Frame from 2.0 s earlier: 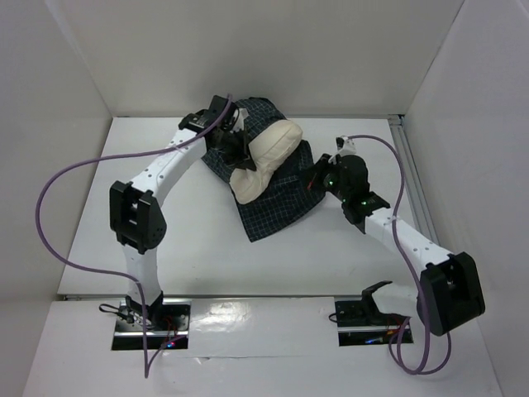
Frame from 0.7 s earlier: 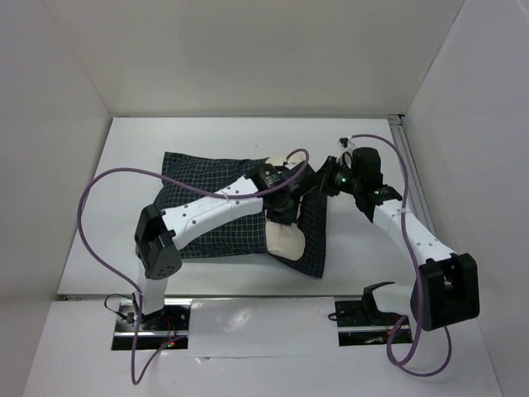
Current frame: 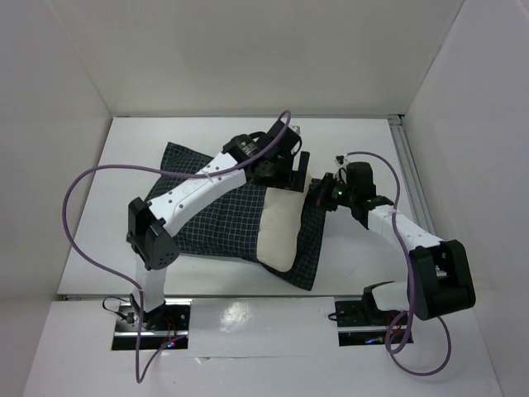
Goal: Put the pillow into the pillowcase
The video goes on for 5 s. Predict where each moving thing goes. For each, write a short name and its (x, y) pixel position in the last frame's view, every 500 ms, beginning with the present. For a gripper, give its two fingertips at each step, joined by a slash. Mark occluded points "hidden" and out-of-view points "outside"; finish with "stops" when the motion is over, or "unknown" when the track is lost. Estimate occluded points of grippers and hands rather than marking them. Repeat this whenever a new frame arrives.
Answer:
robot's left gripper: (274, 186)/(302, 190) (291, 190)/(291, 190) (273, 188)/(273, 188) (276, 195)/(276, 195) (279, 200)/(279, 200) (281, 199)/(281, 199) (275, 201)/(275, 201) (265, 204)/(283, 209) (272, 217)/(272, 217) (271, 186)/(271, 186) (272, 218)/(297, 230)
robot's right gripper: (302, 199)/(302, 199) (303, 200)/(303, 200) (300, 191)/(300, 191) (299, 178)/(299, 178) (296, 167)/(296, 167) (300, 175)/(300, 175) (298, 187)/(298, 187) (297, 187)/(297, 187) (294, 184)/(294, 184) (293, 186)/(297, 187) (309, 183)/(331, 191)

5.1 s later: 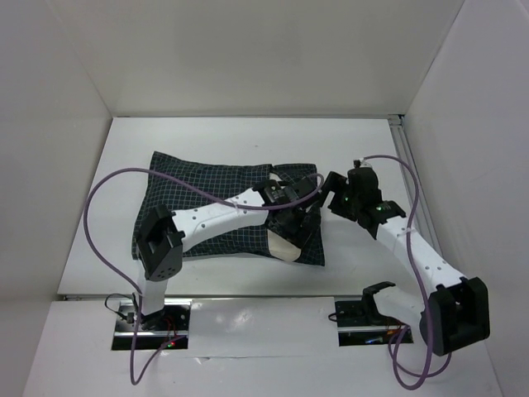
cream pillow: (222, 212) (216, 206) (209, 201) (206, 199) (206, 198) (204, 198) stops
dark checked pillowcase: (228, 212) (222, 206) (217, 201) (215, 199) (215, 198) (213, 198) (209, 198) (209, 198) (210, 196) (208, 198) (209, 201)
robot's left gripper: (274, 229)/(298, 244) (279, 231)/(280, 231) (262, 200)/(262, 200) (260, 196)/(260, 196) (260, 196)/(260, 196) (259, 194)/(259, 194) (253, 188)/(253, 188) (249, 184)/(249, 184) (254, 190)/(254, 190) (254, 191)/(254, 191) (238, 190)/(249, 188)
robot's right gripper: (314, 198)/(336, 208) (317, 214)/(338, 226) (302, 206)/(317, 213) (280, 191)/(293, 197) (276, 182)/(286, 187) (269, 178)/(275, 180) (274, 181)/(274, 181) (276, 185)/(276, 185) (262, 186)/(262, 186) (260, 190)/(260, 190) (256, 194)/(256, 194)

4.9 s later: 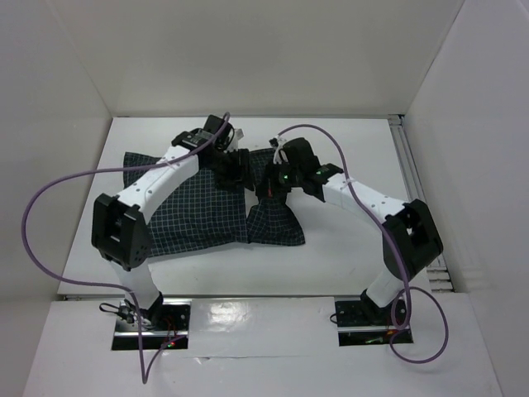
cream pillow: (202, 201) (202, 201) (202, 201) (202, 201) (202, 200) (233, 177) (254, 165) stops
dark checked pillowcase: (209, 201) (209, 201) (209, 201) (208, 201) (208, 200) (240, 177) (260, 167) stops
robot's left gripper: (238, 191)/(254, 189) (236, 187)/(236, 187) (226, 190)/(243, 186) (228, 189)/(244, 185) (236, 182)/(236, 182) (268, 161)/(268, 161) (253, 164)/(271, 160) (169, 201)/(183, 187) (168, 197)/(181, 179) (178, 183)/(178, 183) (180, 182)/(180, 182)
robot's right gripper: (257, 193)/(257, 193) (252, 192)/(252, 192) (243, 192)/(256, 192) (269, 194)/(289, 195) (274, 205)/(297, 207) (290, 195)/(290, 195) (323, 184)/(344, 193) (332, 191)/(353, 203) (326, 203)/(344, 217) (327, 211)/(343, 227) (329, 205)/(343, 216)

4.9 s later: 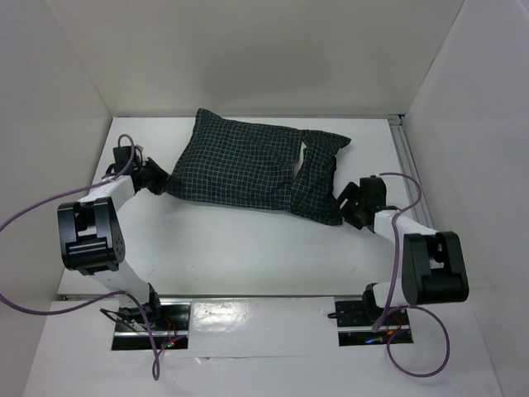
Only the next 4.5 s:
cream pillow: (251, 165) (251, 165) (251, 165) (249, 163) (245, 171) (245, 194) (248, 176) (249, 170) (247, 196) (250, 200)
dark checked pillowcase: (257, 166) (257, 166) (257, 166) (255, 165) (251, 171) (248, 193) (251, 175) (252, 169) (251, 196) (253, 200)
robot's left gripper: (180, 182)/(180, 182) (164, 195)/(178, 178) (178, 195)/(187, 183) (176, 177)/(176, 177) (156, 152)/(156, 152) (142, 145)/(142, 145) (162, 130)/(162, 130) (149, 127)/(149, 127) (139, 134)/(139, 134) (160, 165)/(176, 148)
robot's right gripper: (331, 207)/(346, 219) (324, 203)/(335, 211) (321, 202)/(332, 209) (331, 206)/(331, 206) (341, 160)/(341, 160) (353, 154)/(353, 154) (345, 136)/(345, 136) (364, 128)/(364, 128) (373, 151)/(373, 151) (340, 157)/(361, 171)

